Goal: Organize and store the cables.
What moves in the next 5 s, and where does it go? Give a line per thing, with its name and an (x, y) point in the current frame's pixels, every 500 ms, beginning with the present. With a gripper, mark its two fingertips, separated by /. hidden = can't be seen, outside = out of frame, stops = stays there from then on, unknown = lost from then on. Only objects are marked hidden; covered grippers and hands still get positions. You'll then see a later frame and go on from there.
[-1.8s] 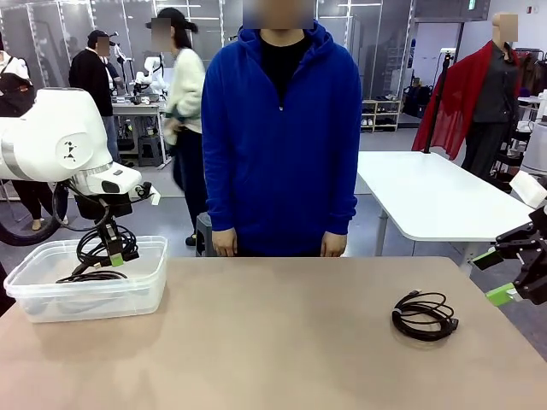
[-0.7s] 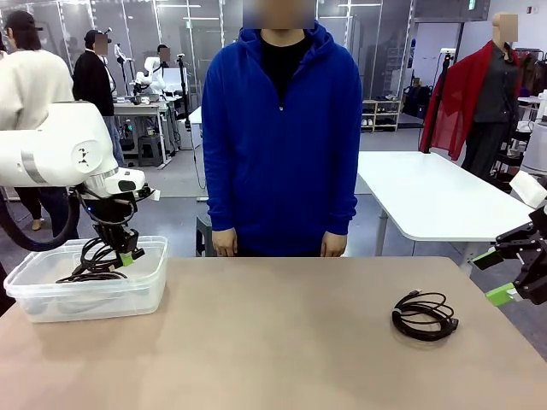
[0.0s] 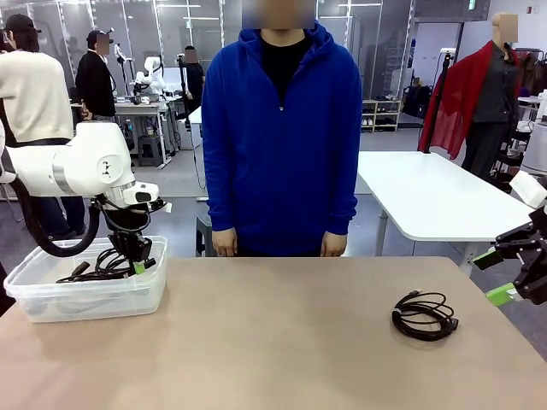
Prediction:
robot's left gripper: (140, 272)/(134, 270) (141, 271)/(130, 266) (141, 269)/(125, 262) (143, 270)/(122, 260) (145, 271)/(124, 262) (145, 271)/(123, 261) (145, 271)/(123, 261) (146, 264)/(125, 254) (135, 239)/(114, 226) (120, 236)/(97, 221) (87, 247)/(72, 223)

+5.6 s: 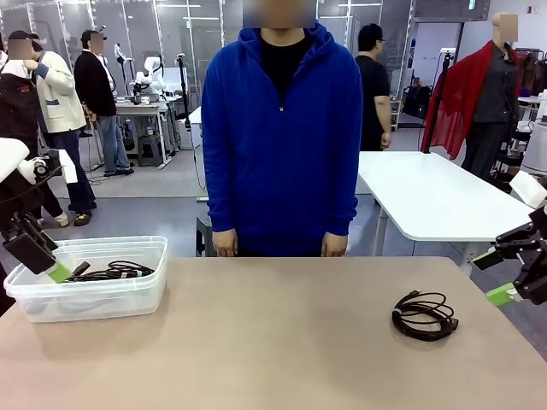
robot's right gripper: (478, 267)/(489, 298) (478, 267)/(489, 298) (477, 267)/(488, 298) (453, 261)/(454, 288) (435, 265)/(433, 290) (414, 256)/(405, 275) (411, 264)/(397, 278) (413, 283)/(396, 295) (413, 279)/(397, 292) (416, 281)/(398, 293) (417, 284)/(396, 294)

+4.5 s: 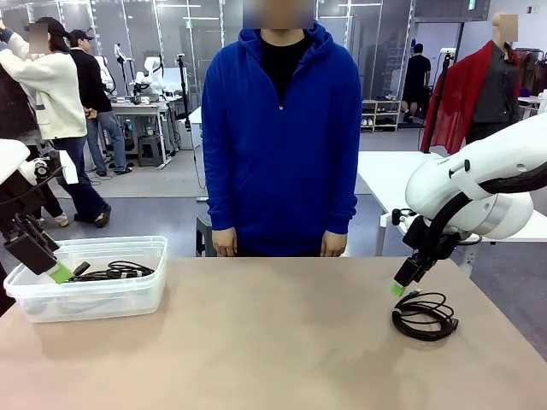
robot's right gripper: (416, 281)/(398, 293) (417, 284)/(396, 294) (408, 281)/(398, 300) (405, 285)/(405, 307) (407, 284)/(411, 309) (396, 278)/(416, 306) (390, 281)/(414, 308) (391, 286)/(417, 311) (389, 297)/(412, 317) (390, 302)/(406, 316) (395, 308)/(400, 312)

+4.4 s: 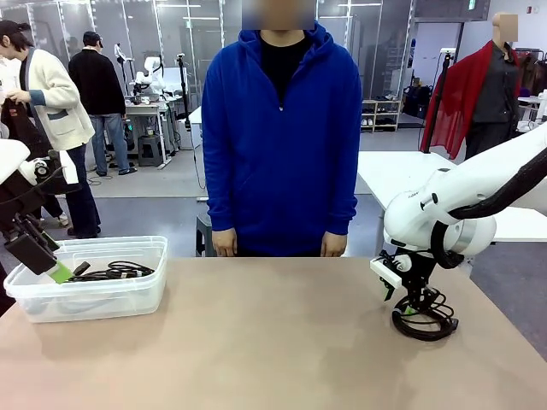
coiled black cable: (424, 317) (421, 310) (418, 303) (415, 296) (417, 291) (391, 294) (340, 300) (304, 316) (283, 332) (280, 346) (281, 348)
robot's right gripper: (393, 305)/(403, 313) (395, 308)/(400, 313) (396, 307)/(400, 311) (396, 283)/(399, 287) (402, 274)/(405, 278) (379, 275)/(381, 279) (336, 280)/(336, 284) (299, 295)/(299, 298) (285, 311)/(284, 315) (282, 324)/(279, 331) (284, 312)/(277, 334)

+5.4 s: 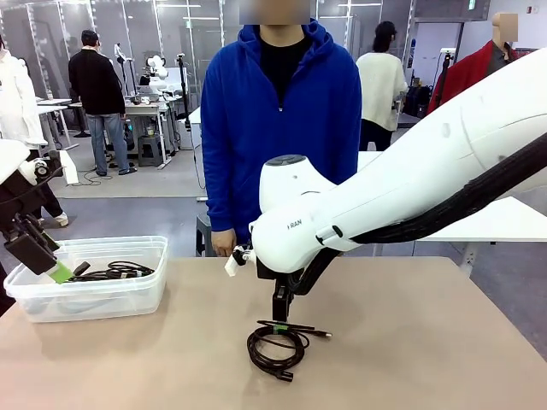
robot's left gripper: (63, 278)/(54, 251) (63, 278)/(54, 251) (59, 281)/(53, 252) (45, 292)/(49, 256) (43, 295)/(50, 258) (43, 294)/(50, 258) (44, 295)/(51, 258) (92, 282)/(98, 250) (136, 276)/(139, 246) (186, 278)/(186, 249) (224, 288)/(224, 261)
robot's right gripper: (291, 297)/(283, 325) (304, 283)/(294, 312) (318, 276)/(309, 306) (367, 269)/(362, 300) (401, 268)/(398, 298) (397, 270)/(394, 300) (434, 290)/(425, 312) (461, 280)/(451, 297) (467, 274)/(456, 292) (464, 274)/(455, 289) (462, 272)/(453, 287)

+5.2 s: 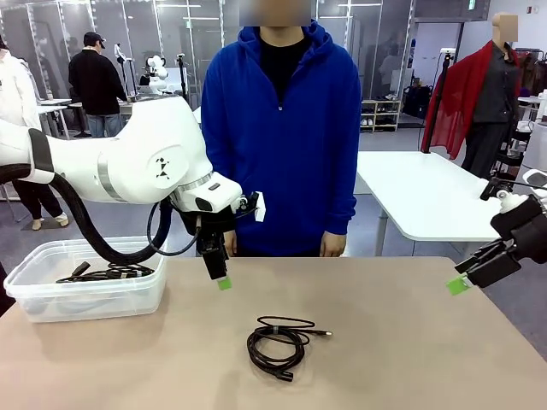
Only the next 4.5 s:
robot's left gripper: (226, 285)/(226, 258) (227, 285)/(227, 259) (237, 282)/(236, 256) (266, 277)/(263, 253) (274, 290)/(271, 266) (275, 305)/(271, 280) (277, 314)/(272, 289) (280, 323)/(275, 298) (276, 333)/(272, 308) (279, 335)/(275, 310)

